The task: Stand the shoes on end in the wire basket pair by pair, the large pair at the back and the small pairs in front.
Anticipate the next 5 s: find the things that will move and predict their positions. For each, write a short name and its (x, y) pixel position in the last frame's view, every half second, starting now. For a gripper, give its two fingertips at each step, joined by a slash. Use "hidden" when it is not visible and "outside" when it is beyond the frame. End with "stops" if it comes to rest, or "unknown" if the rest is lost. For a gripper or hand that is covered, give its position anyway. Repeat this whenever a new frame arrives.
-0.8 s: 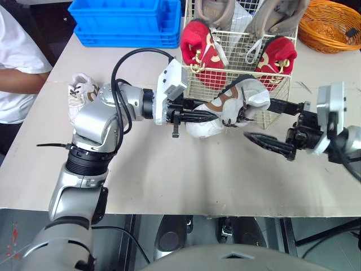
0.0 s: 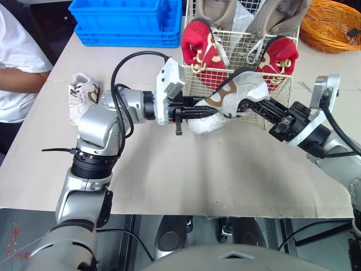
small white and brown sneaker: (228, 100) (259, 72) (266, 82) (272, 93) stops
small white and brown sneaker: (83, 100) (83, 100) (83, 100) (83, 100) (83, 100) (83, 100) (83, 100) (82, 100) (79, 97) (71, 80) (63, 63)
left gripper: (214, 100)/(218, 111) (206, 82)/(216, 107) (199, 77)/(212, 104) (191, 71)/(208, 100) (163, 71)/(182, 93) (134, 70)/(156, 86) (105, 69)/(130, 79) (87, 80)/(99, 87) (70, 86)/(73, 90) (61, 72)/(64, 76) (52, 57)/(55, 63)
right gripper: (239, 105)/(243, 97) (273, 78)/(278, 71) (277, 88)/(281, 82) (280, 97)/(285, 92) (264, 116)/(272, 101) (248, 134)/(260, 110) (231, 153)/(248, 120) (226, 153)/(242, 120) (221, 152)/(238, 119) (221, 149)/(238, 116) (222, 146)/(239, 113)

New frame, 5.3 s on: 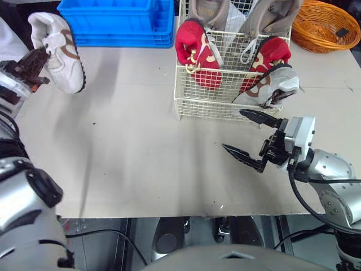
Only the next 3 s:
small white and brown sneaker: (59, 53) (127, 45) (196, 37) (196, 48) (197, 67) (206, 79) (209, 84)
left gripper: (46, 48)/(50, 54) (113, 40)/(117, 44) (179, 33)/(184, 34) (180, 50)/(186, 51) (184, 73)/(190, 75) (180, 85)/(199, 95) (165, 100)/(187, 116)
right gripper: (222, 144)/(239, 111) (226, 138)/(246, 107) (231, 132)/(252, 103) (249, 116)/(277, 95) (252, 118)/(279, 98) (252, 118)/(279, 98) (263, 130)/(288, 110)

